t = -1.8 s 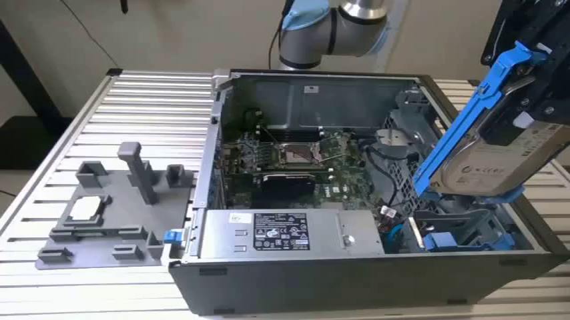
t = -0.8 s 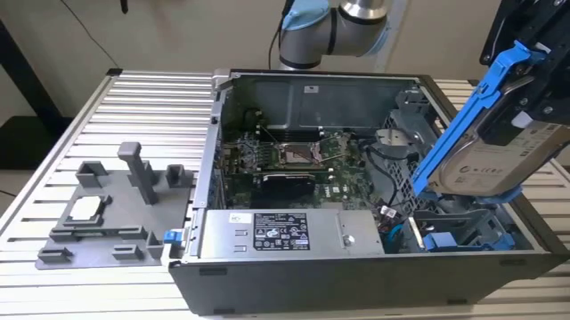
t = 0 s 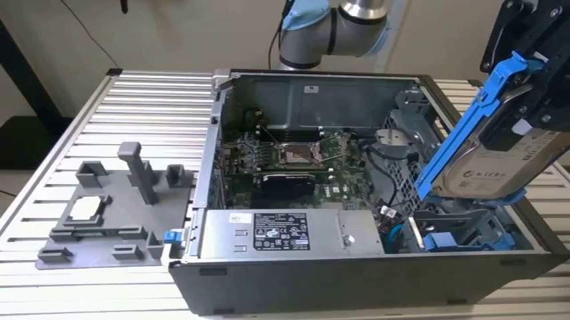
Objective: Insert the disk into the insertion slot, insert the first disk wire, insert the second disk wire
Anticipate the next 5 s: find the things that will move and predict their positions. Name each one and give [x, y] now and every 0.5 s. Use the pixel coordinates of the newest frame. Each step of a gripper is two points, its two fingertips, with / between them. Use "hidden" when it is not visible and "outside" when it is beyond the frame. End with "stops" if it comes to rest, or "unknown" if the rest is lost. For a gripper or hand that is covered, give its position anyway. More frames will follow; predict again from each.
hard disk in blue caddy: [516, 135] [515, 141] [514, 146] [509, 153] [504, 160] [500, 164] [498, 169] [496, 173] [494, 177] [491, 181] [489, 184]
gripper: [480, 130]/[494, 147] [482, 134]/[496, 151] [480, 140]/[493, 157] [476, 147]/[489, 164] [472, 153]/[484, 170] [470, 157]/[482, 174] [471, 160]/[483, 176] [471, 163]/[483, 180] [470, 167]/[482, 184] [469, 171]/[480, 187] [468, 174]/[479, 191]

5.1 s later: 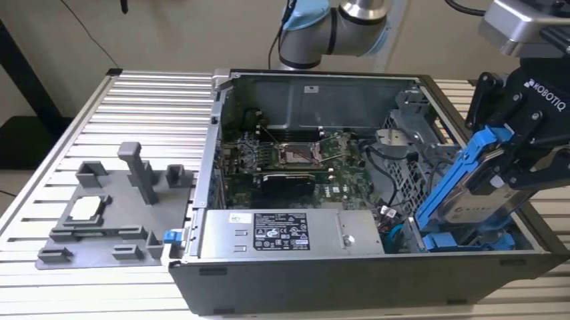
hard disk in blue caddy: [489, 185] [487, 188] [484, 191] [481, 196] [477, 201] [474, 206] [465, 217] [448, 237] stops
gripper: [467, 175]/[479, 191] [467, 177]/[478, 193] [465, 180]/[475, 197] [461, 185]/[471, 202] [457, 190]/[467, 206] [455, 192]/[465, 208] [454, 189]/[467, 211] [457, 185]/[470, 207] [460, 182]/[474, 204] [468, 181]/[483, 203] [478, 181]/[493, 203]

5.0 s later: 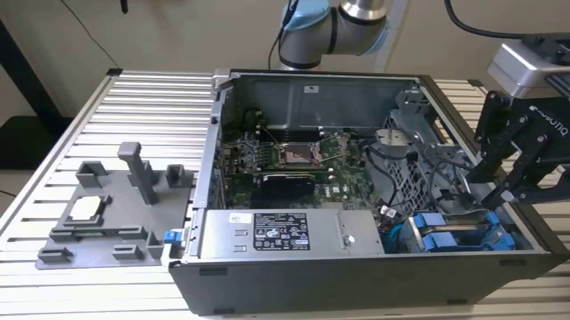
gripper: [478, 181]/[493, 203] [485, 181]/[501, 202] [491, 179]/[507, 200] [492, 173]/[507, 194] [489, 170]/[504, 189] [488, 170]/[503, 189] [489, 170]/[504, 189] [491, 168]/[506, 187] [487, 163]/[502, 181] stops

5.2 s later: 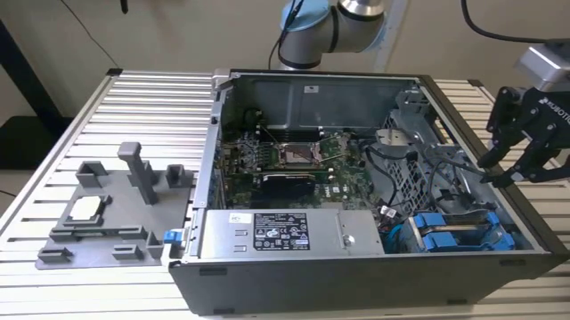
black disk cable: [456, 165] [456, 165] [455, 166] [454, 166] [453, 167] [452, 168] [449, 172] [448, 174] [448, 176] stops
gripper: [485, 166]/[500, 184] [486, 166]/[500, 184] [489, 170]/[496, 179] [489, 171]/[495, 179] [488, 173]/[492, 179] [482, 178]/[486, 183] [479, 183]/[483, 189] [480, 188]/[484, 194] [475, 191]/[479, 197] [474, 195]/[478, 201] [474, 199]/[478, 205]

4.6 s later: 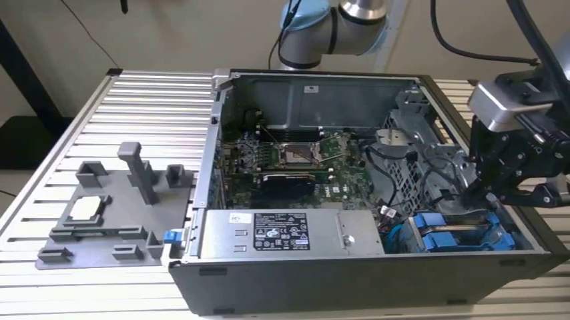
gripper: [474, 196]/[478, 202] [474, 199]/[478, 205] [475, 202]/[479, 207] [476, 203]/[480, 209] stops

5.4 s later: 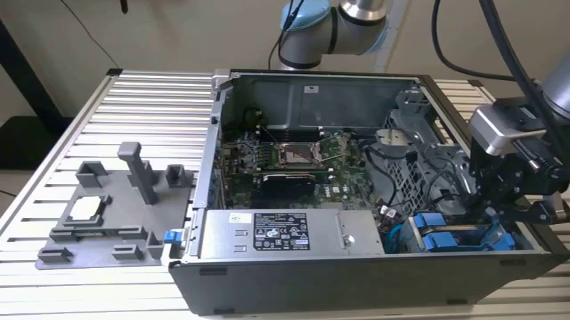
gripper: [474, 209]/[478, 214] [473, 210]/[477, 216] [472, 211]/[476, 217] [474, 204]/[482, 215] [482, 196]/[490, 206] [490, 187]/[499, 197] [491, 186]/[500, 196] [491, 185]/[499, 195] [485, 177]/[493, 187] [478, 168]/[486, 177] [472, 159]/[479, 169]

